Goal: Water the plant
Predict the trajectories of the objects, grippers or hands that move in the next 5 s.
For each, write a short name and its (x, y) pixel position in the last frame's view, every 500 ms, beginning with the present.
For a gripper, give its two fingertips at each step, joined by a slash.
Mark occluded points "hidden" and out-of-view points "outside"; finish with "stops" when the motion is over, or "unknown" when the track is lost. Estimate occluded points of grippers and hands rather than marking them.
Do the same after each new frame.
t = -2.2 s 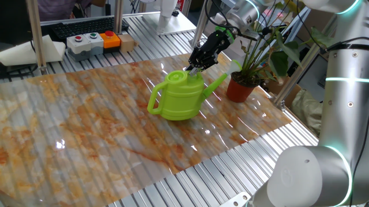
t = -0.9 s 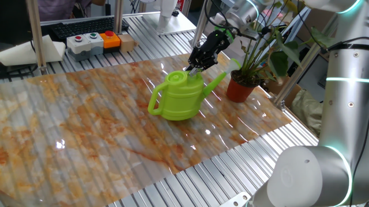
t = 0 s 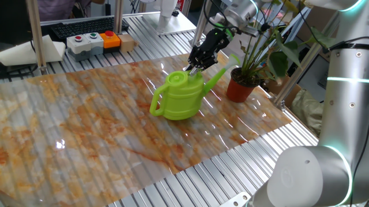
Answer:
gripper: (186, 74)/(189, 76) (185, 76)/(188, 78) (185, 76)/(188, 78) (185, 75)/(188, 77) (183, 76)/(186, 78) (183, 76)/(186, 78) (182, 78)/(185, 80) (183, 76)/(186, 78) (183, 75)/(187, 77) (184, 73)/(188, 75) (181, 67)/(185, 69)

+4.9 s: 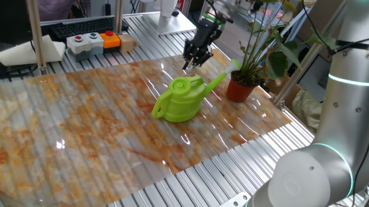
gripper: (183, 69)/(187, 71) (177, 65)/(181, 68) (174, 64)/(178, 66) (174, 65)/(179, 67) (173, 66)/(177, 68) (171, 68)/(176, 71) (169, 72)/(173, 75) (166, 75)/(170, 78) (163, 76)/(168, 80) (162, 78)/(170, 84) (163, 80)/(170, 86)

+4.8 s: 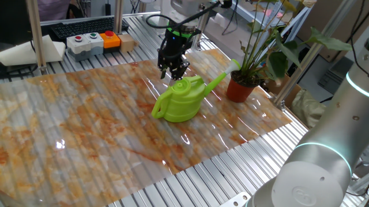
gripper: (163, 79)/(170, 85) (164, 82)/(171, 89) (163, 85)/(169, 92) (160, 87)/(166, 94) (161, 88)/(167, 95) (161, 88)/(168, 95) (161, 90)/(167, 97) (160, 91)/(166, 98) stops

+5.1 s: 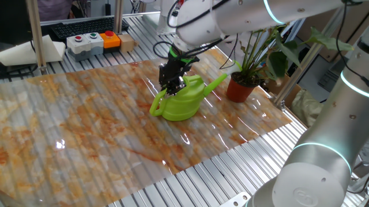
green watering can: (183, 97) (184, 97) (185, 96) (186, 96) (186, 95) (186, 95) (187, 95) (187, 96) (188, 95) (188, 94) (188, 91)
gripper: (162, 93)/(165, 97) (163, 93)/(166, 96) (166, 92)/(168, 95) (166, 91)/(169, 94) (169, 88)/(171, 92) (169, 87)/(172, 91) (170, 86)/(173, 89) (171, 85)/(174, 88) (172, 84)/(175, 87) (174, 81)/(177, 84) (174, 78)/(177, 81)

